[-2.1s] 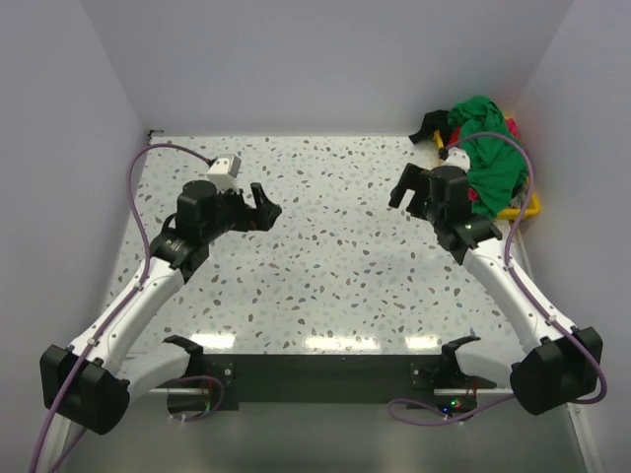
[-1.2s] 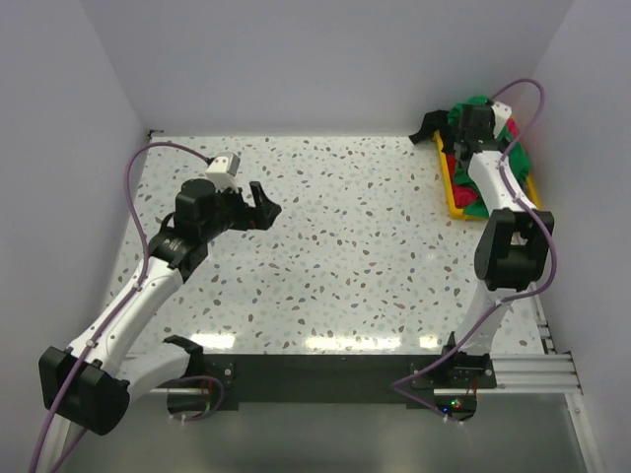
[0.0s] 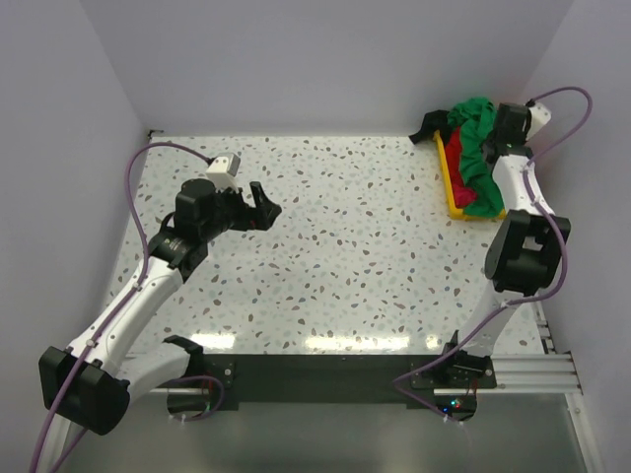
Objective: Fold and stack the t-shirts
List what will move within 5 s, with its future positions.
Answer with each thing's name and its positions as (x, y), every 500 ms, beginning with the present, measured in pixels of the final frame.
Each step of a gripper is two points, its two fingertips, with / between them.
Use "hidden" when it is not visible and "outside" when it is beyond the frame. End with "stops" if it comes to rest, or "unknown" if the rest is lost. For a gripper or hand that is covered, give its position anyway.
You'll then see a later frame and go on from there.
green t-shirt: (485, 153) (478, 135) (439, 128) (353, 154) (312, 195) (310, 212) (310, 212) (309, 212) (304, 214) (298, 217) (296, 218)
robot's left gripper: (249, 205)/(279, 208) (250, 205)/(279, 208) (250, 204)/(279, 207) (250, 204)/(279, 207) (253, 217)/(280, 214) (274, 254)/(296, 249) (276, 261)/(294, 259) (284, 262)/(284, 262) (253, 251)/(253, 251) (244, 258)/(244, 258) (241, 256)/(241, 256)
robot's right gripper: (494, 148)/(494, 148) (497, 117)/(497, 117) (472, 69)/(472, 70) (354, 68)/(355, 68) (387, 174)/(402, 183) (363, 207)/(380, 212) (363, 215)/(380, 219) (366, 205)/(384, 208) (354, 215)/(371, 216) (339, 218)/(354, 217) (339, 210)/(343, 210)

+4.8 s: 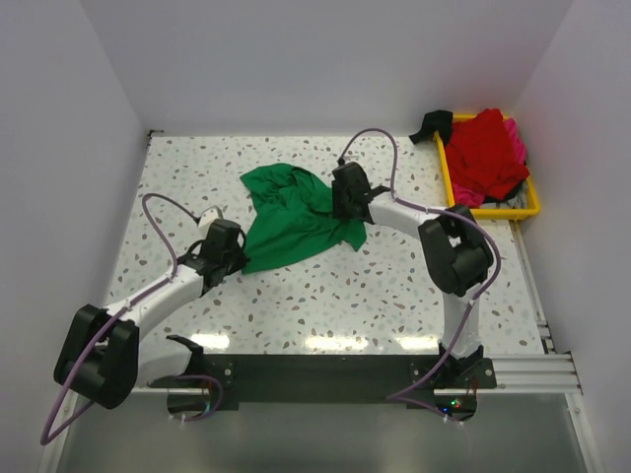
green t-shirt: (297, 218) (300, 215) (319, 198) (309, 183) (296, 156) (297, 129) (317, 179) (328, 201) (328, 201) (328, 201) (324, 207)
robot's left gripper: (242, 257)/(242, 257) (237, 254)/(237, 254) (212, 192)/(212, 192) (157, 150)/(157, 150) (189, 100)/(189, 100) (146, 62)/(146, 62) (198, 248)/(210, 238) (204, 263)/(216, 249) (216, 252)/(227, 241) (221, 244)/(224, 241) (205, 246)/(205, 246)
robot's right gripper: (338, 211)/(348, 210) (344, 209)/(344, 209) (405, 148)/(405, 148) (457, 125)/(457, 125) (403, 91)/(403, 91) (422, 54)/(422, 54) (389, 236)/(409, 247) (396, 248)/(419, 259) (399, 249)/(422, 260) (399, 250)/(421, 260) (398, 261)/(418, 270)

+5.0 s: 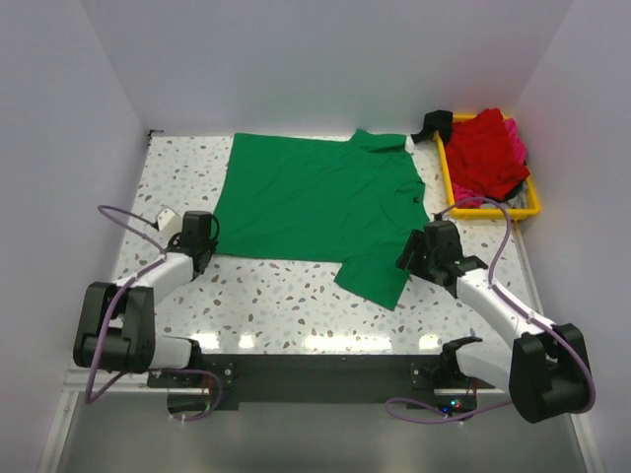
green t-shirt: (323, 207) (312, 214) (308, 217) (308, 217) (308, 218) (312, 224) (313, 222) (311, 210) stops
robot's left gripper: (203, 247)/(203, 247) (187, 267)/(187, 267) (185, 269)/(185, 269) (189, 272)/(189, 272) (189, 271)/(189, 271) (184, 273)/(184, 273) (196, 247)/(196, 247) (205, 221)/(205, 221) (204, 230)/(204, 230) (200, 227)/(200, 227) (197, 219)/(197, 219)
robot's right gripper: (398, 262)/(417, 270) (395, 266)/(412, 273) (385, 276)/(400, 281) (381, 285)/(393, 289) (392, 284)/(392, 284) (401, 288)/(401, 288) (389, 257)/(389, 257) (383, 226)/(383, 226) (388, 230)/(388, 230) (397, 224)/(397, 224) (399, 223)/(399, 223)

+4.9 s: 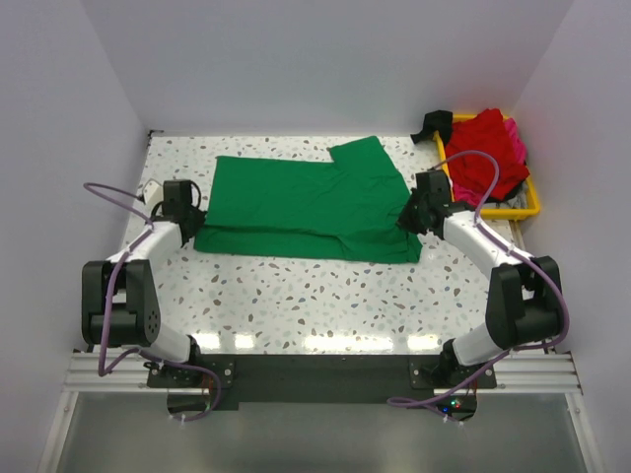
robot's left gripper: (197, 220)/(197, 220) (200, 217)/(200, 217) (201, 214)/(203, 212) (193, 222)/(206, 204) (221, 229)/(233, 216) (224, 235)/(236, 222) stops
robot's right gripper: (399, 223)/(399, 223) (399, 226)/(399, 226) (400, 226)/(400, 226) (396, 213)/(406, 219) (388, 235)/(397, 240) (386, 244)/(395, 248) (386, 245)/(394, 249) (389, 240)/(389, 240) (382, 217)/(382, 217) (377, 204)/(378, 205) (371, 192)/(385, 199)

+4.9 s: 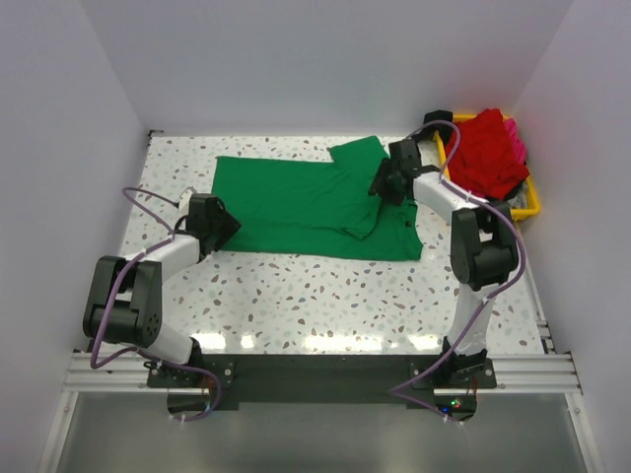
green t-shirt: (312, 204) (312, 204) (312, 204) (312, 204) (312, 204) (312, 204) (311, 204) (309, 210) (309, 223) (312, 230) (312, 230)
robot's left gripper: (226, 236)/(238, 224) (227, 236)/(239, 224) (227, 236)/(239, 223) (227, 236)/(239, 223) (228, 236)/(240, 223) (223, 232)/(236, 218) (220, 231)/(231, 218) (213, 241)/(223, 227) (201, 267)/(211, 252) (193, 242)/(205, 227) (200, 182)/(211, 171)
robot's right gripper: (371, 193)/(384, 199) (369, 220)/(384, 226) (358, 227)/(373, 232) (358, 222)/(365, 225) (348, 199)/(355, 202) (356, 185)/(367, 190) (372, 222)/(384, 227) (379, 238)/(390, 243) (387, 262)/(398, 267) (390, 250)/(404, 256) (376, 176)/(390, 180)

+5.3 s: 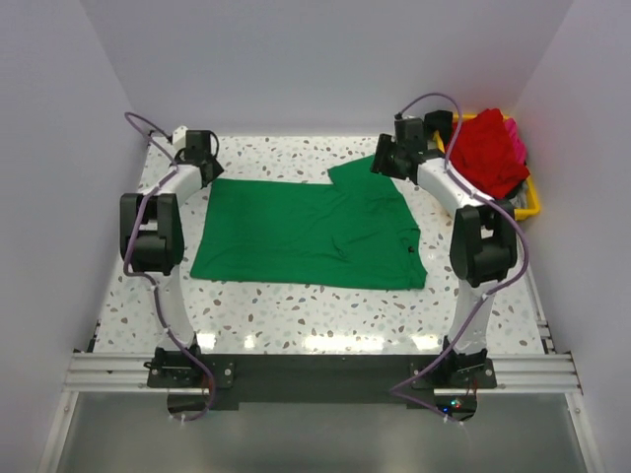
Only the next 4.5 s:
robot's left gripper: (203, 179)/(214, 171) (207, 182)/(216, 176) (208, 181)/(216, 176) (210, 180)/(215, 178) (212, 179)/(214, 179) stops
robot's right gripper: (372, 169)/(386, 172) (368, 167)/(382, 169) (369, 166)/(383, 167) (369, 163)/(385, 164) (371, 164)/(380, 165) (376, 164)/(376, 164) (380, 150)/(382, 150) (373, 158)/(383, 158) (372, 160)/(381, 160) (371, 159)/(378, 160)

